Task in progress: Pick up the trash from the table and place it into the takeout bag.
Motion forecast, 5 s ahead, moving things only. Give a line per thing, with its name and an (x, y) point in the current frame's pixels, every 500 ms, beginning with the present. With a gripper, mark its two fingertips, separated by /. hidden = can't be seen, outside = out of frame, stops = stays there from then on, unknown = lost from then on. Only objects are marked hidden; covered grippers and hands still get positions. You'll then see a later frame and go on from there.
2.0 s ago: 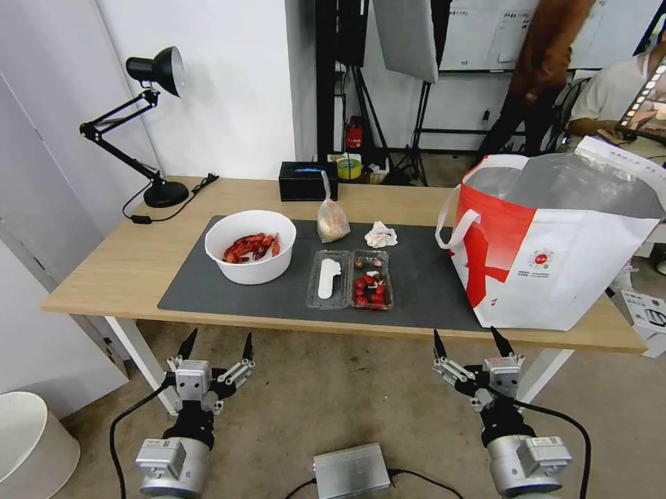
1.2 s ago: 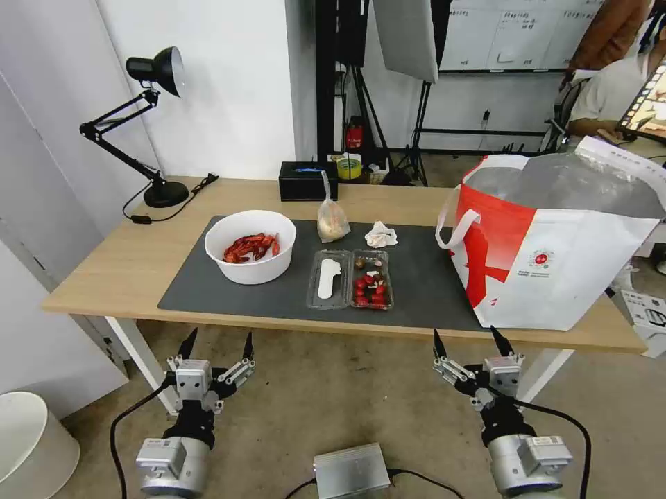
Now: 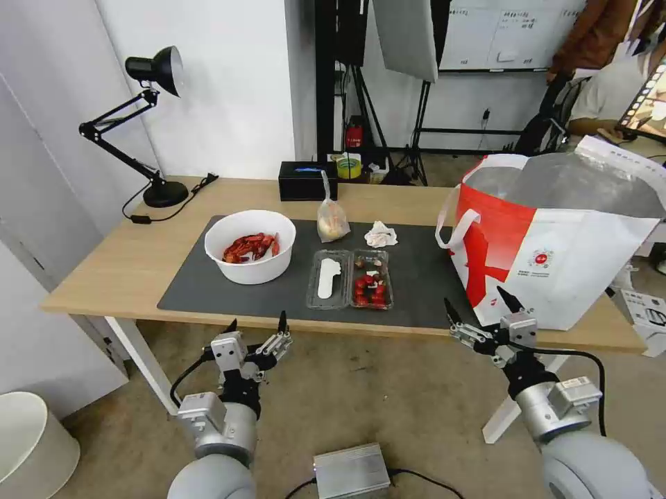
robot's left gripper: (233, 322)/(284, 313) (246, 334)/(293, 320) (270, 342)/(311, 320) (279, 343)/(318, 321) (288, 338)/(325, 314) (300, 333)/(335, 309) (305, 327)/(340, 302) (313, 325)/(348, 300) (319, 321)/(352, 295) (324, 318)/(357, 292) (327, 315)/(359, 288)
robot's right gripper: (499, 290)/(446, 302) (495, 295)/(443, 306) (494, 295)/(441, 307) (493, 297)/(441, 308) (494, 299)/(442, 309) (494, 302)/(442, 312) (492, 304)/(441, 314) (494, 307)/(443, 315) (493, 310)/(442, 318) (491, 311)/(440, 319) (488, 314)/(438, 321)

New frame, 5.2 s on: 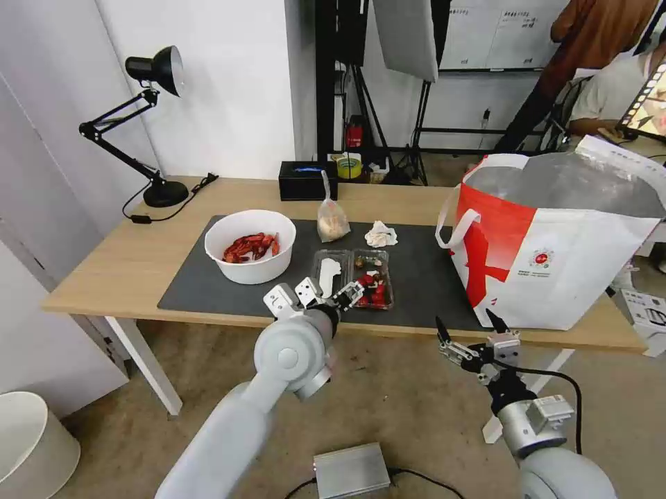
robot's left gripper: (328, 311)/(360, 284) (332, 312)/(364, 285) (337, 311)/(369, 283) (338, 313)/(371, 286) (337, 313)/(368, 284) (337, 312)/(368, 283) (334, 311)/(365, 282) (333, 310)/(363, 280) (330, 307)/(358, 276) (325, 298)/(352, 265) (332, 284)/(359, 251)
robot's right gripper: (488, 313)/(438, 320) (487, 313)/(437, 321) (487, 314)/(437, 321) (486, 315)/(436, 322) (483, 318)/(434, 325) (481, 320)/(432, 327) (481, 321)/(431, 328) (481, 323)/(431, 330) (478, 326)/(428, 333) stops

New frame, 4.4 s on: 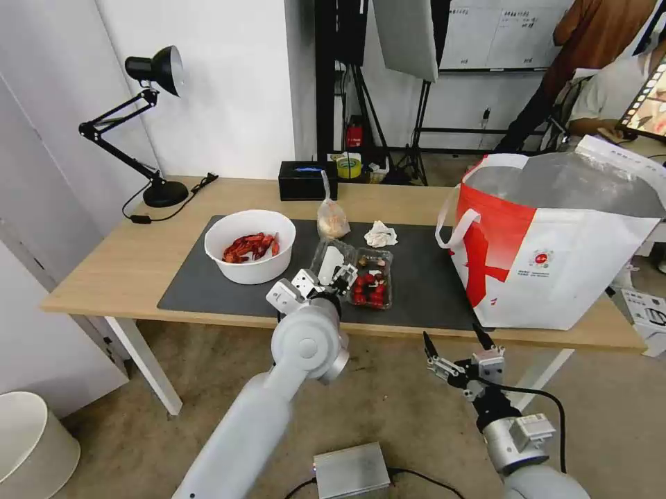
clear plastic clamshell box with red fruit: (351, 274) (358, 273) (364, 272) (369, 272) (370, 275) stops
robot's left gripper: (325, 299)/(351, 266) (330, 288)/(356, 255) (343, 276)/(370, 244) (356, 280)/(387, 249) (349, 271)/(381, 248) (366, 259)/(382, 254) (381, 263)/(381, 263) (371, 277)/(372, 278) (369, 285)/(369, 286) (367, 289)/(367, 289) (361, 289)/(362, 289)
robot's right gripper: (474, 327)/(425, 335) (473, 328)/(425, 336) (473, 328)/(424, 335) (475, 325)/(426, 333) (471, 327)/(423, 334) (472, 325)/(423, 334) (473, 324)/(424, 332) (475, 318)/(426, 325) (482, 305)/(434, 305) (479, 299)/(439, 285) (453, 290)/(422, 267)

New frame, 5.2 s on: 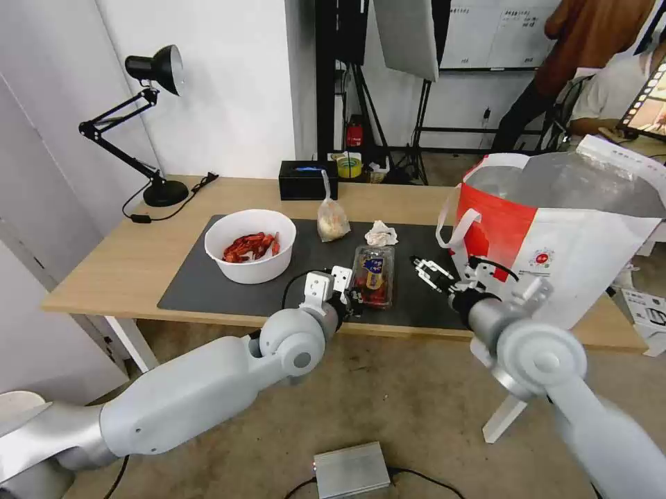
robot's right gripper: (443, 284)/(412, 260) (429, 284)/(397, 260) (408, 283)/(379, 258) (402, 276)/(373, 252) (401, 278)/(371, 254) (398, 281)/(368, 257) (397, 282)/(367, 258) (395, 282)/(366, 259) (388, 279)/(371, 266) (381, 274)/(381, 274) (383, 274)/(383, 274)

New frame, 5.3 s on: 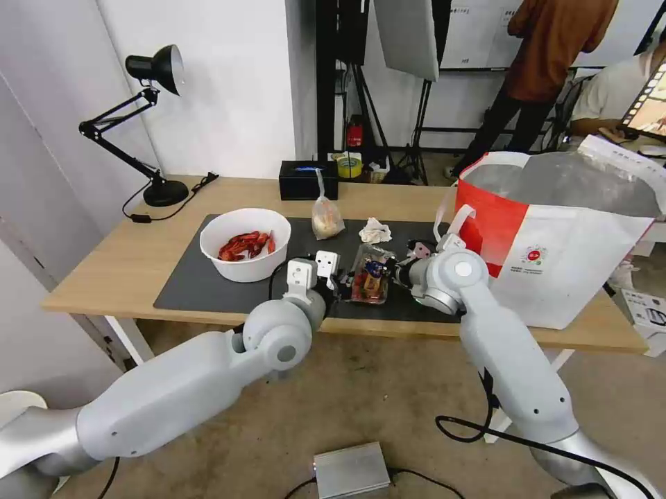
clear plastic clamshell box with red fruit: (369, 274) (367, 274) (369, 267) (384, 237) (406, 195) (476, 156) (540, 145) (566, 158) (572, 168) (564, 177) (552, 187)
robot's left gripper: (340, 270)/(355, 273) (313, 269)/(352, 275) (297, 265)/(340, 270) (283, 266)/(328, 270) (271, 271)/(316, 274) (265, 274)/(311, 277) (264, 274)/(310, 277) (262, 280)/(309, 283) stops
robot's right gripper: (383, 273)/(383, 273) (380, 265)/(380, 265) (383, 256)/(383, 256) (392, 238)/(391, 238) (422, 185)/(422, 184) (495, 140)/(495, 140) (573, 132)/(573, 131) (595, 144)/(595, 144) (605, 152)/(605, 152) (584, 168)/(584, 168) (573, 176)/(573, 176)

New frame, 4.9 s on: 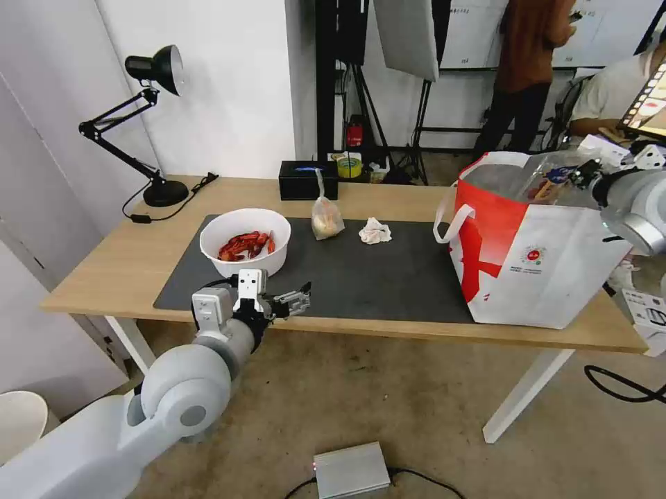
robot's left gripper: (264, 283)/(311, 284) (264, 281)/(310, 284) (258, 277)/(306, 279) (250, 279)/(297, 279) (242, 279)/(290, 279) (230, 284)/(277, 284) (220, 302)/(268, 304) (214, 331)/(261, 336) stops
robot's right gripper: (574, 176)/(574, 176) (582, 183)/(571, 170) (593, 188)/(565, 153) (578, 131)/(540, 103) (467, 170)/(423, 172) (440, 270)/(394, 282) (446, 314)/(400, 327) (451, 338)/(405, 350) stops

